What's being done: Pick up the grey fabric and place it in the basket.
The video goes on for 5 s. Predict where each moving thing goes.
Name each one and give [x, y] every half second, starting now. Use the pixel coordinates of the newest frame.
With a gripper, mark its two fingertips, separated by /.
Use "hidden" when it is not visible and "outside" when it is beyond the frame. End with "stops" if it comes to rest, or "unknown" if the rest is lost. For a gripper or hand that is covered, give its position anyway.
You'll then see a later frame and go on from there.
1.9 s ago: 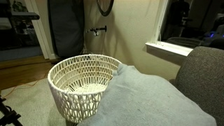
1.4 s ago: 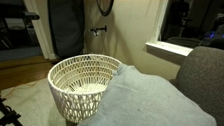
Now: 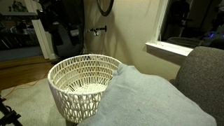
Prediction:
black robot gripper: [59, 45]/[76, 44] [73, 50]/[91, 50] [85, 56]/[103, 53] [92, 62]/[109, 59] [99, 66]/[115, 63] [105, 70]/[120, 67] [109, 73]/[124, 72] [112, 78]/[127, 78] [116, 81]/[131, 82] [121, 82]/[134, 85] [126, 85]/[133, 87]

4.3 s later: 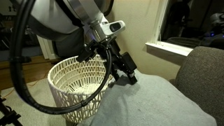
grey fabric: [145, 103] [145, 103] [145, 103] [142, 101] [138, 98] [130, 92] [123, 87] [118, 84] [111, 82] [110, 85] [109, 88]
black robot gripper: [119, 81]/[134, 84] [123, 83]/[134, 87] [129, 86]/[132, 86] [127, 75]/[129, 75] [123, 64]/[126, 63] [110, 48]/[112, 48] [99, 36]/[101, 35] [91, 28]/[93, 28] [81, 24]/[84, 23] [79, 25]/[82, 25] [77, 28]/[83, 27]

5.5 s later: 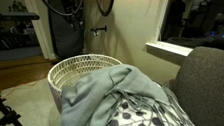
grey fabric: [109, 92] [93, 93] stops
black robot gripper: [76, 30]/[83, 30] [79, 33]/[96, 33] [87, 38]/[103, 35] [89, 49]/[104, 45] [89, 57]/[104, 55] [89, 63]/[105, 63] [92, 65]/[107, 66] [96, 67]/[110, 70] [98, 71]/[113, 75] [102, 75]/[114, 79] [108, 77]/[112, 78]

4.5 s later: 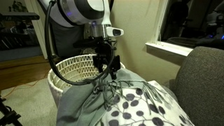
grey fabric: [93, 94] [93, 93] [92, 91] [90, 89] [89, 87] [87, 80] [85, 76] [82, 73] [83, 71] stops
black robot gripper: [102, 75]/[114, 79] [108, 77]/[112, 78] [103, 68]/[106, 69] [97, 59]/[99, 59] [91, 50]/[93, 50] [85, 42]/[87, 43] [80, 39]/[82, 40] [75, 36]/[77, 37] [75, 37]/[77, 37] [76, 37]/[78, 38] [77, 38]/[79, 39]

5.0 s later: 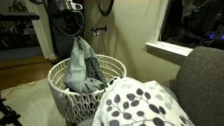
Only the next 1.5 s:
black robot gripper: [77, 38]/[79, 39] [79, 39]/[81, 39] [83, 40]/[85, 40] [87, 42]/[90, 42]

